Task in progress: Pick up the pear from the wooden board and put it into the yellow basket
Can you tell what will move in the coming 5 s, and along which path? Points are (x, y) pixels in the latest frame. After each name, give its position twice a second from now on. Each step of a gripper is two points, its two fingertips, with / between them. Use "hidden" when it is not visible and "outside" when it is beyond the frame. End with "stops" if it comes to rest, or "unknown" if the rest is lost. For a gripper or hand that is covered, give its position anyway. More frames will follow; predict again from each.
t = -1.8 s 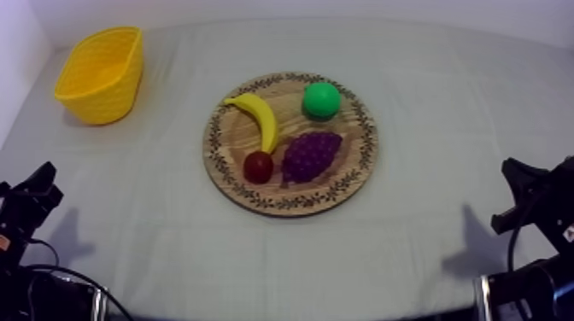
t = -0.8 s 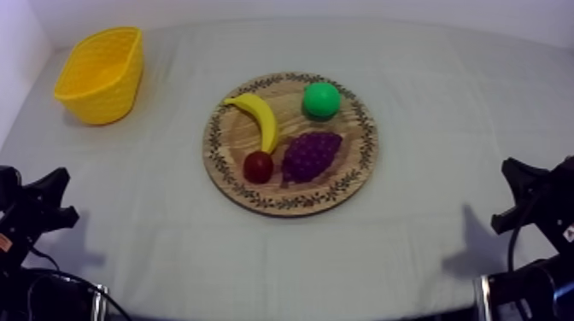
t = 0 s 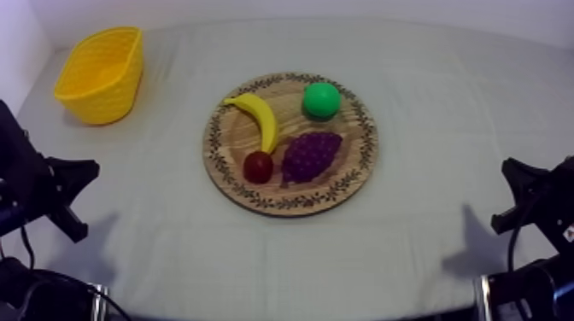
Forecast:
robot's left gripper: (96, 171)/(96, 171) (111, 145)/(111, 145) (163, 94)/(163, 94) (232, 51)/(232, 51) (284, 18)/(284, 18) (313, 35)/(313, 35) (304, 38)/(327, 37) (288, 55)/(345, 51) (280, 72)/(340, 67) (286, 88)/(340, 82) (294, 101)/(347, 96)

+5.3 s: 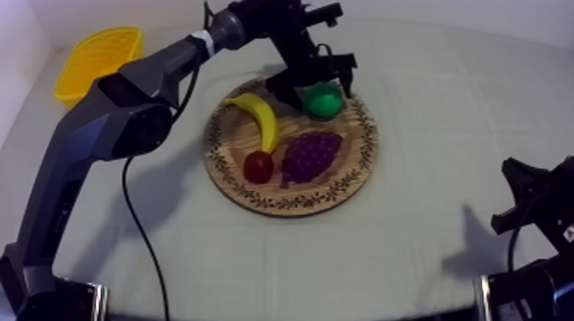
green ball-shaped pear: (325, 100) (322, 100) (324, 97) (321, 76) (280, 40) (201, 28) (121, 32) (53, 37) (65, 43) (90, 50) (107, 65)
robot's left gripper: (291, 107)/(341, 104) (297, 108)/(335, 106) (299, 104)/(337, 104) (293, 85)/(337, 83) (260, 54)/(309, 47) (182, 49)/(226, 39) (99, 50)/(137, 35) (39, 56)/(73, 36) (49, 61)/(82, 43) (78, 65)/(108, 51) (92, 79)/(124, 65)

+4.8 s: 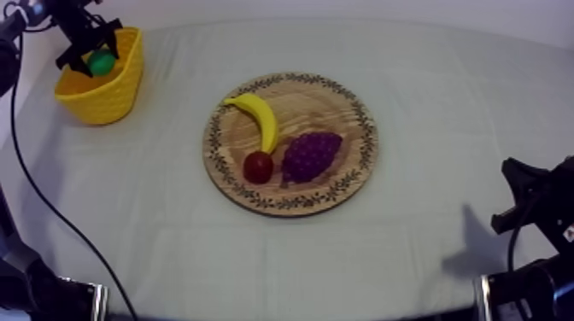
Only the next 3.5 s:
green ball-shaped pear: (101, 62) (115, 71) (119, 69) (117, 71) (112, 76) stops
robot's left gripper: (90, 77)/(120, 64) (89, 82)/(126, 65) (77, 77)/(120, 57) (73, 67)/(107, 52) (63, 55)/(76, 50) (55, 62)/(56, 62) (53, 122)/(54, 123) (62, 167)/(62, 167)

